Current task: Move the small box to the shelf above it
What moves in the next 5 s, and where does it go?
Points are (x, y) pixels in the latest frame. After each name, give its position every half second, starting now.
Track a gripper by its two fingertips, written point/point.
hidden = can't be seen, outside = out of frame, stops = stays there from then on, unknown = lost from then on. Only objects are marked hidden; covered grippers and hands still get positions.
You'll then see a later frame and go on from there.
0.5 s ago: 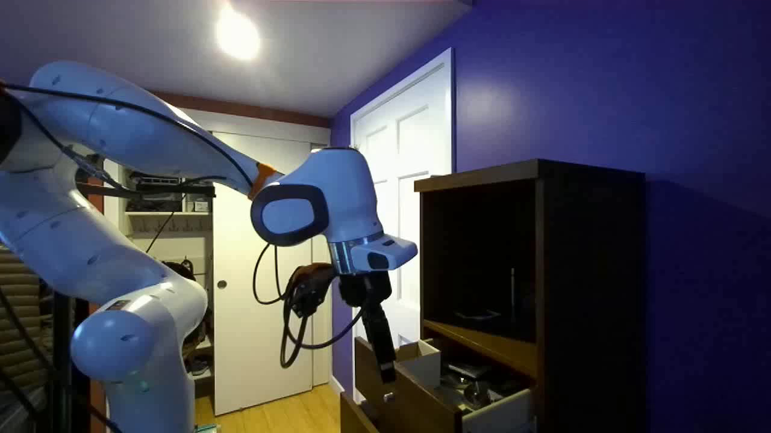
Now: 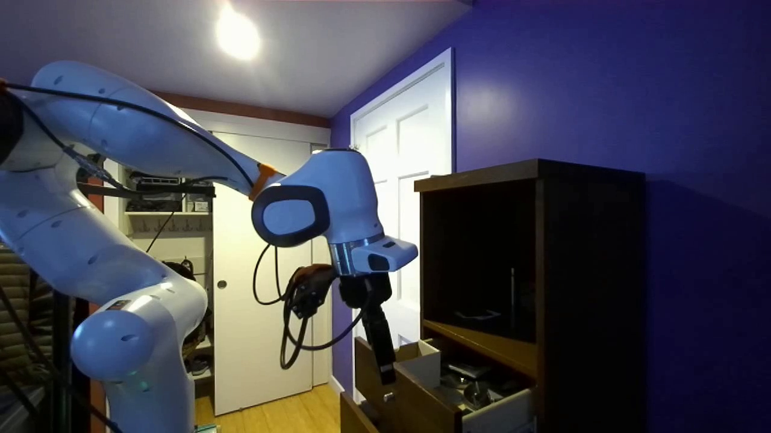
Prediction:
small white cardboard box: (412, 364) (412, 364) (412, 364) (412, 364) (412, 364) (412, 364) (413, 364) (415, 362) (418, 360) (426, 342) (438, 313)
gripper: (390, 382)/(380, 353) (393, 379)/(382, 351) (436, 336)/(417, 315) (462, 316)/(433, 301) (447, 333)/(423, 316) (438, 356)/(414, 341) (425, 363)/(402, 348) (414, 376)/(404, 368) (415, 357)/(415, 357) (428, 326)/(428, 326) (445, 295)/(444, 294)

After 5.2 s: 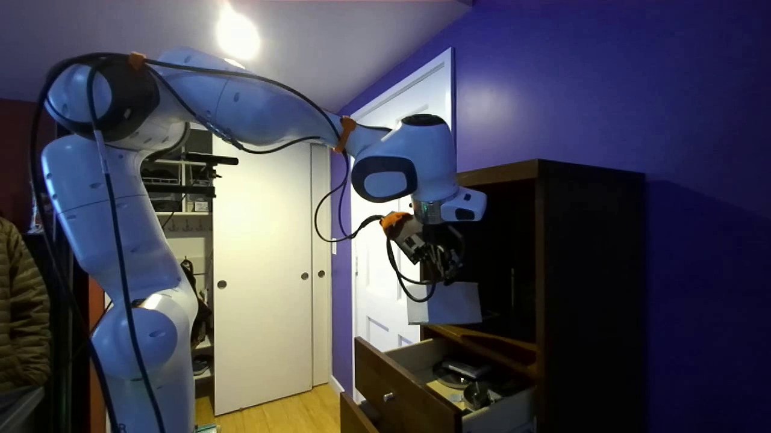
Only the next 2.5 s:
small white cardboard box: (443, 302) (457, 299) (472, 296) (480, 303) (488, 312) (493, 316)
gripper: (448, 285)/(448, 284) (452, 272)/(452, 271) (472, 279)/(472, 279) (494, 288)/(490, 283) (490, 284)/(472, 268) (437, 284)/(407, 262)

